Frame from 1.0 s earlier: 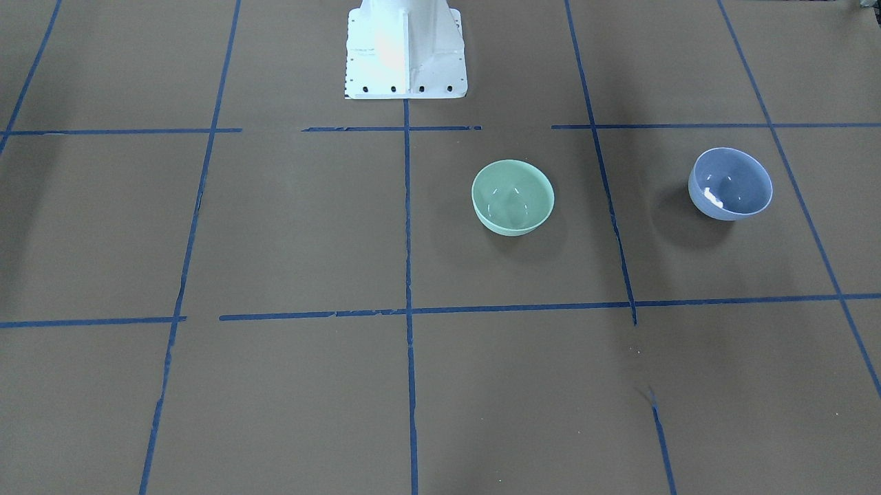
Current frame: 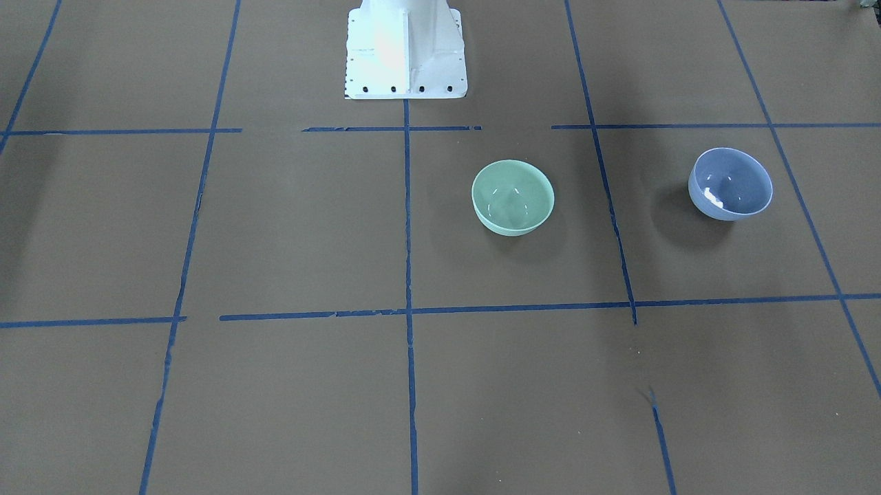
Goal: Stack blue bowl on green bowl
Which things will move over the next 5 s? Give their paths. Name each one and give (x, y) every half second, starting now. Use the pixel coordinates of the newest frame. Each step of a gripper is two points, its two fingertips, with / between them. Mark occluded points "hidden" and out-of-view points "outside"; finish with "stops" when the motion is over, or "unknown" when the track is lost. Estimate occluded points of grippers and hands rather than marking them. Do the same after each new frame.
blue bowl: (730, 184) (730, 184) (730, 184) (730, 184) (722, 176) (711, 162) (628, 155) (566, 171) (517, 191) stops
robot's left gripper: outside (864, 181)/(816, 177) (802, 187)/(760, 186) (780, 187)/(751, 186) (764, 187)/(762, 187) (751, 161)/(749, 161) (655, 148)/(653, 148) (567, 171)/(565, 171) (553, 179)/(552, 180) (548, 184)/(546, 184) (554, 178)/(538, 183)

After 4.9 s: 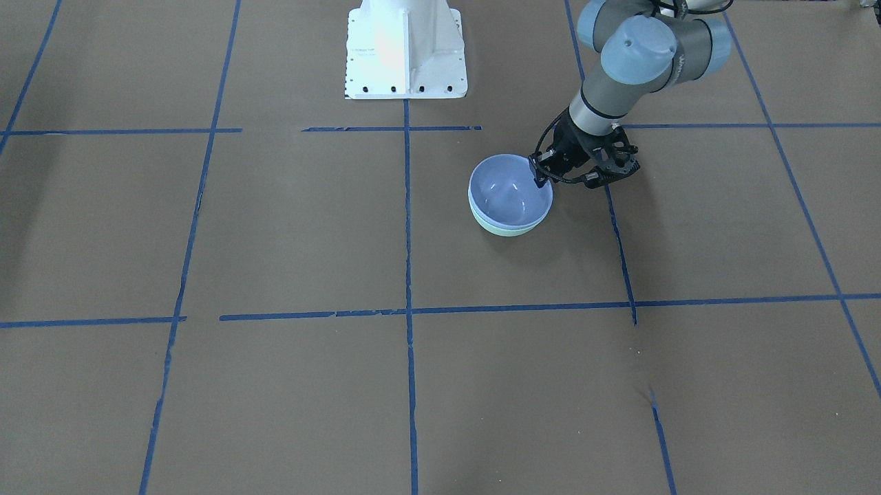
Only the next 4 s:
robot's left gripper: (552, 180)/(539, 184) (616, 174)/(575, 181) (789, 178)/(738, 171) outside outside stops

